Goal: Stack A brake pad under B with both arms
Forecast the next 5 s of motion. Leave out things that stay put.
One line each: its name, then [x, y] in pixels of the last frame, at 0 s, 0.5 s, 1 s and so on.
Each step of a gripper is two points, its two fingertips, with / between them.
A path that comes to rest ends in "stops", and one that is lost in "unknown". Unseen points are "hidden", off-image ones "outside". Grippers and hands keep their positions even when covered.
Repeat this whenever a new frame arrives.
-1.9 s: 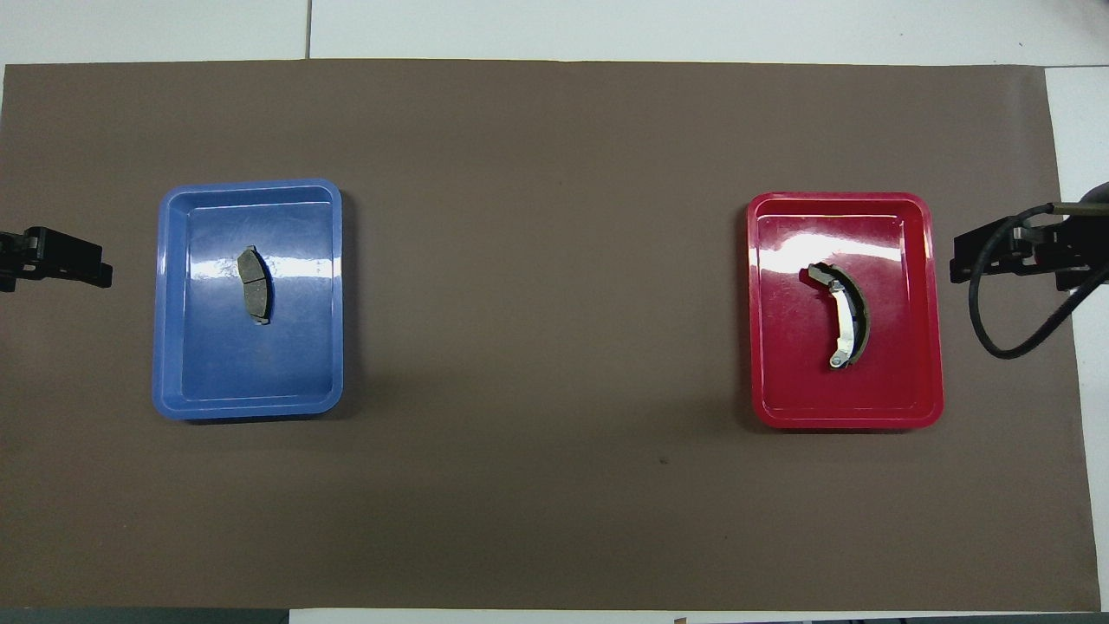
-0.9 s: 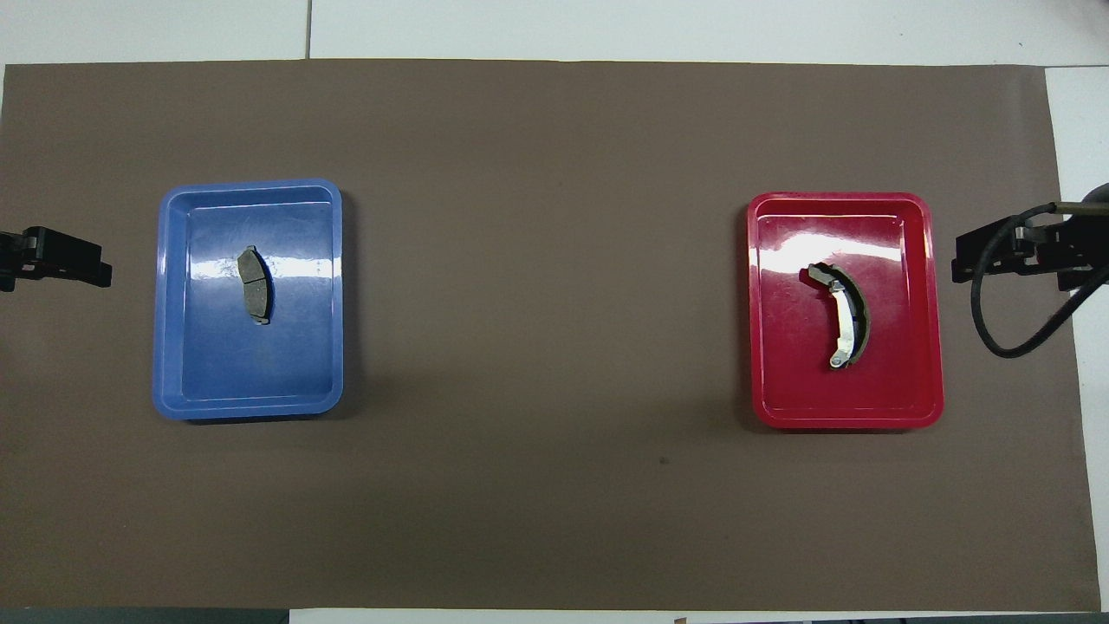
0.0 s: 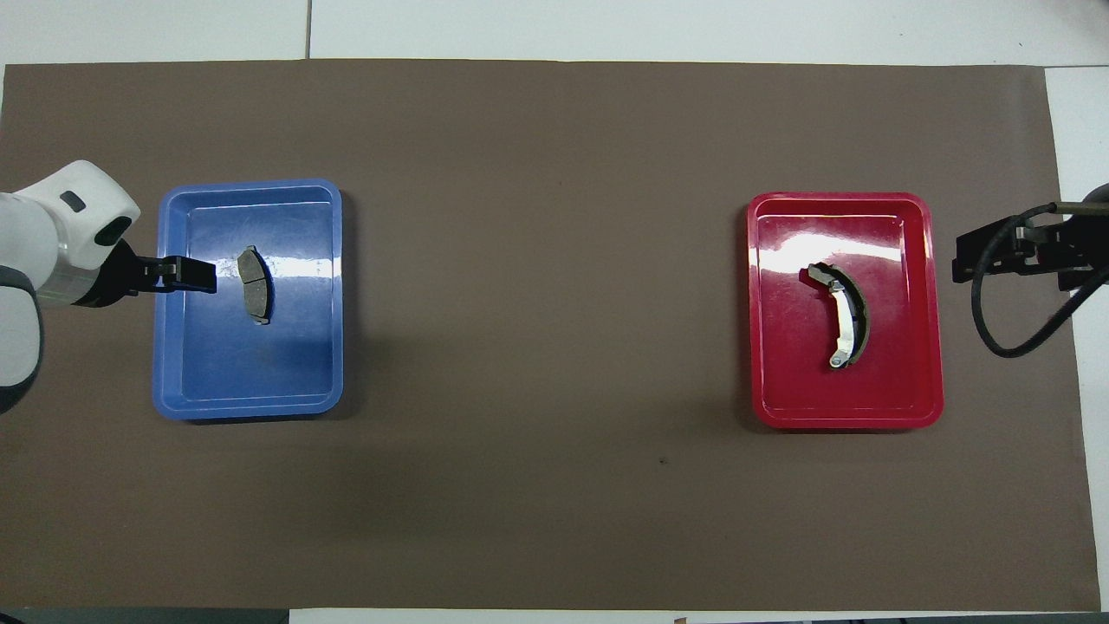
small grey brake pad: [255, 286] [255, 286] [255, 286] [255, 286] [255, 286] [253, 284] [256, 275] [258, 270] hidden [520, 309] [520, 309]
robot's left gripper: [208, 281]/[134, 284] [273, 286]/[210, 295] [282, 295]/[223, 304] [283, 294]/[225, 303] [281, 288]/[223, 298] [264, 288]/[224, 296] [253, 278]/[228, 283] [337, 284]/[311, 288] [488, 305]/[463, 308] [532, 309]/[502, 311] [484, 304]/[420, 309]
robot's right gripper: [1062, 278]/[962, 271] [1063, 278]/[962, 271] [1063, 278]/[962, 271] [1063, 278]/[962, 271] [1063, 278]/[962, 271] [1063, 278]/[962, 271] [1063, 278]/[962, 271] [1051, 269]/[956, 261] [981, 268]/[908, 271] [913, 306]/[849, 312] [889, 314]/[828, 323]

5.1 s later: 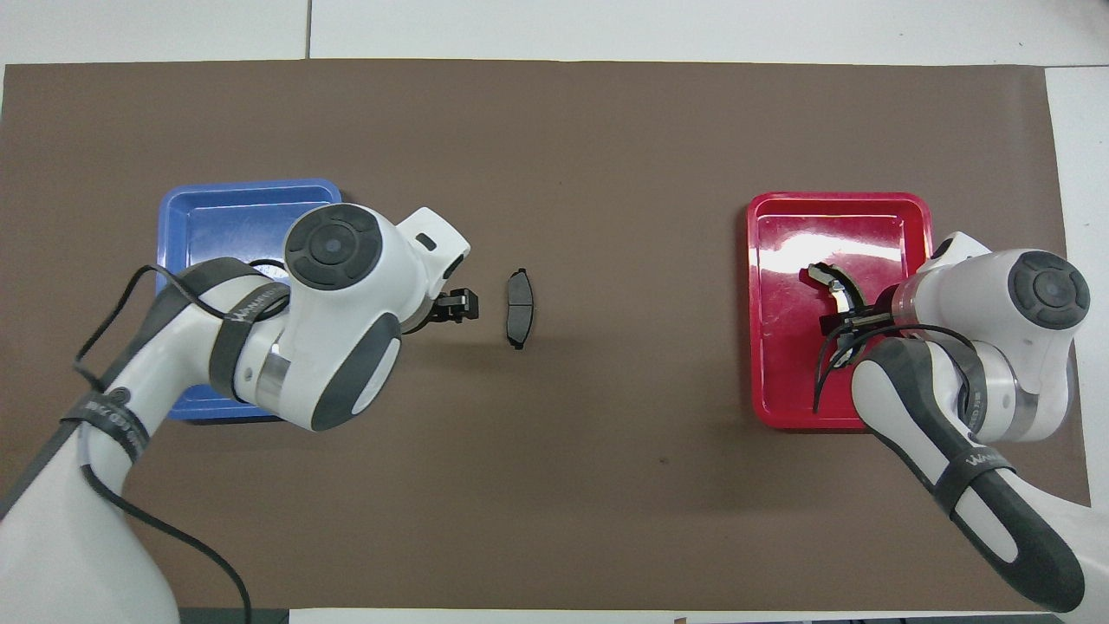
curved brake shoe: [842, 315] [844, 315] [826, 301] [758, 273] [662, 272] hidden hidden hidden hidden hidden [525, 312]
robot's left gripper: [443, 312]/[377, 317] [293, 297]/[220, 304] [110, 294]/[20, 300] [58, 293]/outside stops
robot's right gripper: [887, 314]/[829, 324] [868, 316]/[837, 322] [857, 305]/[829, 308] [777, 275]/[746, 275] [637, 286]/[607, 284] [569, 303]/[541, 299] [557, 313]/[530, 309] [550, 322]/[523, 317] [551, 321]/[521, 317] [567, 308]/[505, 298] [760, 221]/[684, 208]

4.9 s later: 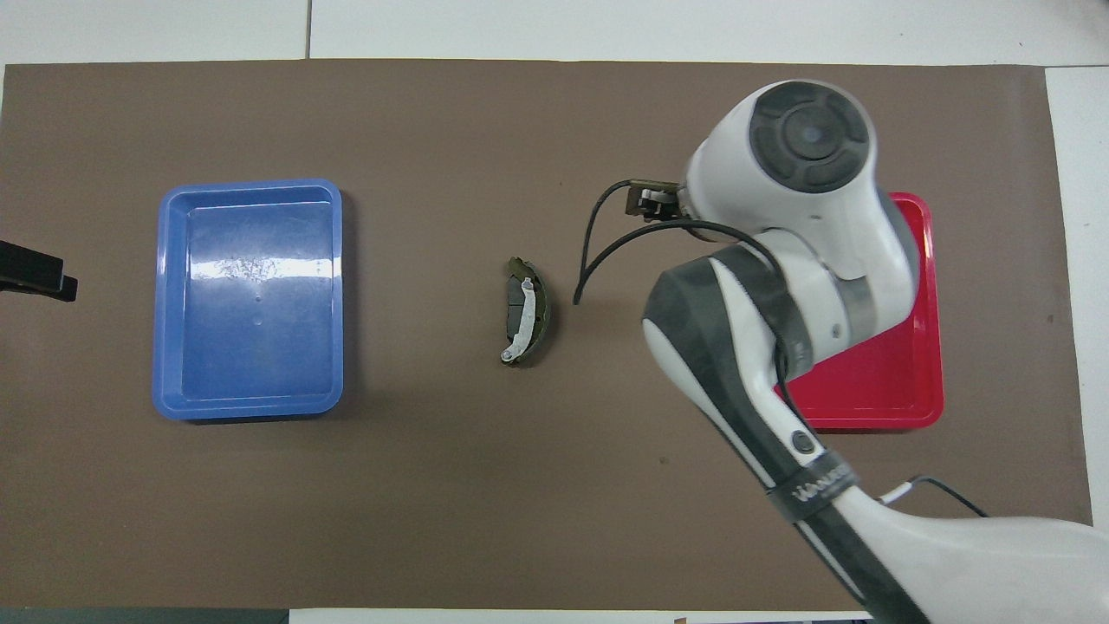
robot's right gripper: [722, 227]/[648, 214] [919, 218]/[834, 208] [1066, 253]/[970, 241] [1096, 283]/[993, 271] outside/[1005, 275] outside/[1006, 270] outside/[1003, 269] outside/[1003, 269] [1106, 273]/[1000, 264] stops

